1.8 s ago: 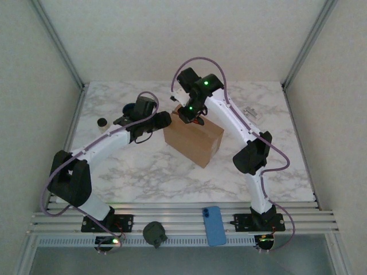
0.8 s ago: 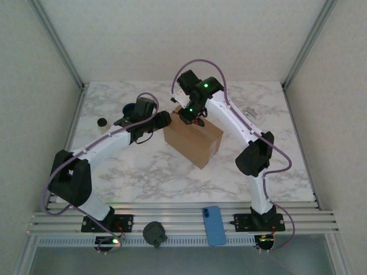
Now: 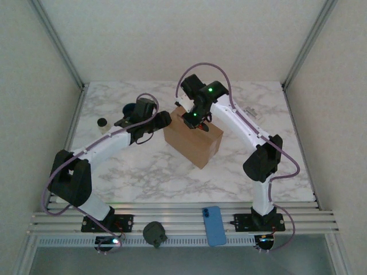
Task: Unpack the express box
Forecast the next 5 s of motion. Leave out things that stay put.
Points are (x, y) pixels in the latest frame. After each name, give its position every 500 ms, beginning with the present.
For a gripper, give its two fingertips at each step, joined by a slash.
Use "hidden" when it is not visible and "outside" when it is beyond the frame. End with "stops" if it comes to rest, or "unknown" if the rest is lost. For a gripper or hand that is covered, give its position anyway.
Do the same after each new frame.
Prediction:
brown cardboard box: (193, 136) (193, 136) (193, 136) (193, 136) (193, 136) (192, 134) (192, 133) (190, 131) (189, 129) stops
red and black utility knife: (194, 123) (198, 125) (202, 129) (208, 136) (216, 142) (223, 147) (230, 152) (235, 150) (237, 142) (237, 137) (232, 130)
robot's left gripper: (159, 122)/(168, 118) (160, 122)/(168, 118) (160, 122)/(168, 118) (160, 122)/(168, 119) (160, 122)/(168, 118) (160, 122)/(168, 118) (160, 122)/(168, 118) (154, 119)/(163, 115) (155, 120)/(164, 116) (150, 108)/(159, 104) (151, 114)/(159, 111)
robot's right gripper: (191, 125)/(193, 123) (194, 128)/(197, 125) (198, 131)/(201, 129) (204, 137)/(207, 135) (212, 144)/(215, 142) (220, 150)/(223, 148) (226, 153)/(229, 151) (232, 154)/(235, 152) (234, 140)/(238, 140) (238, 132)/(241, 134) (221, 131)/(224, 132)

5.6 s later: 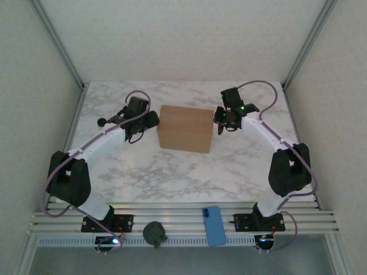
red and black utility knife: (221, 122) (232, 126) (230, 133) (230, 132) (229, 132) (227, 132) stops
robot's left gripper: (144, 123)/(154, 119) (151, 98)/(164, 95) (181, 119)/(191, 118) stops
robot's right gripper: (218, 119)/(221, 121) (231, 123)/(233, 124) (223, 131)/(224, 132) (225, 131)/(227, 132) (224, 130)/(225, 132) (221, 131)/(222, 132) stops

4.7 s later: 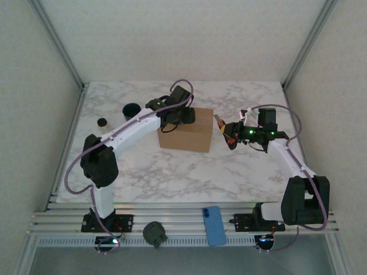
red and black utility knife: (227, 133) (225, 134) (225, 137) (225, 139) (224, 143) (223, 142) (227, 143) (228, 142) (228, 141) stops
robot's left gripper: (181, 118)/(191, 117) (181, 118)/(191, 117) (181, 118)/(191, 118) (181, 118)/(191, 117) (181, 118)/(191, 117) (178, 106)/(194, 105) (151, 96)/(169, 94) (153, 113)/(168, 110) (156, 119)/(170, 115) (156, 122)/(171, 117) (161, 123)/(174, 119)
robot's right gripper: (221, 131)/(222, 132) (220, 132)/(222, 134) (221, 136)/(222, 138) (219, 138)/(221, 139) (218, 141)/(220, 142) (217, 140)/(219, 141) (222, 141)/(224, 143) (223, 140)/(225, 141) (223, 139)/(225, 140) stops

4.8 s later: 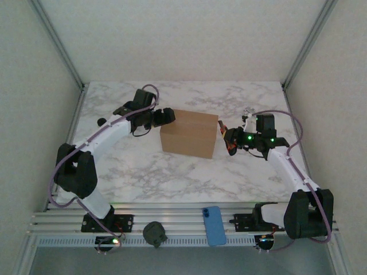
red and black utility knife: (228, 139) (231, 140) (229, 140) (229, 141) (228, 142) (227, 143) (226, 145) (225, 148) (223, 151) (222, 154) (222, 155)
robot's right gripper: (223, 137)/(225, 138) (226, 137)/(228, 139) (224, 138)/(226, 139) (223, 139)/(225, 140) (221, 140)/(223, 141) (221, 141)/(222, 142) (221, 143)/(222, 144) (219, 147)/(221, 148) (218, 149)/(219, 150) (217, 152)/(218, 153) (217, 153)/(218, 155)

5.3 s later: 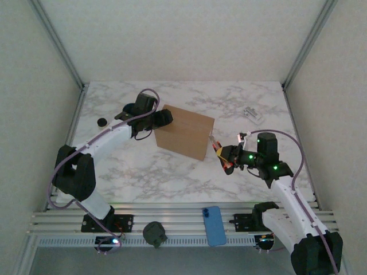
red and black utility knife: (222, 156) (224, 156) (224, 148) (224, 146) (223, 145) (223, 144) (222, 145) (221, 147) (220, 151) (218, 154) (224, 153)
robot's right gripper: (217, 154)/(218, 155) (219, 153)/(220, 155) (219, 145)/(220, 147) (218, 142)/(220, 144) (219, 142)/(221, 144) (218, 141)/(219, 143) (217, 143)/(218, 145) (216, 145)/(217, 146) (214, 147)/(215, 149) (212, 151)/(213, 153) (217, 153)/(218, 155)

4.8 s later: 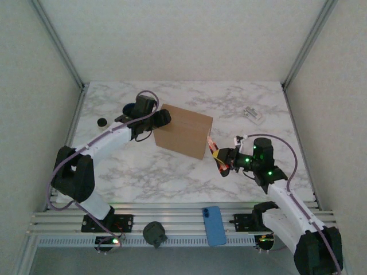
brown cardboard box: (183, 131) (181, 130) (180, 131) (180, 131) (178, 131) (179, 131) (187, 131) (190, 131) (190, 131) (186, 132) (178, 126)
red and black utility knife: (218, 158) (230, 150) (225, 158) (215, 164) (205, 151) (207, 126) (206, 111) (220, 114) (226, 138) (219, 145) (210, 134)
robot's left gripper: (155, 122)/(166, 118) (152, 124)/(164, 118) (159, 93)/(174, 90) (157, 100)/(171, 99) (151, 105)/(165, 105) (147, 116)/(161, 116) (151, 133)/(166, 134) (155, 117)/(171, 117) (149, 94)/(164, 92) (148, 114)/(161, 112) (136, 112)/(150, 110)
robot's right gripper: (213, 156)/(214, 157) (225, 144)/(228, 146) (221, 156)/(223, 158) (211, 163)/(215, 164) (203, 147)/(206, 148) (207, 124)/(210, 126) (202, 108)/(205, 109) (221, 102)/(224, 103) (228, 144)/(232, 145) (220, 142)/(224, 143) (209, 133)/(212, 134)

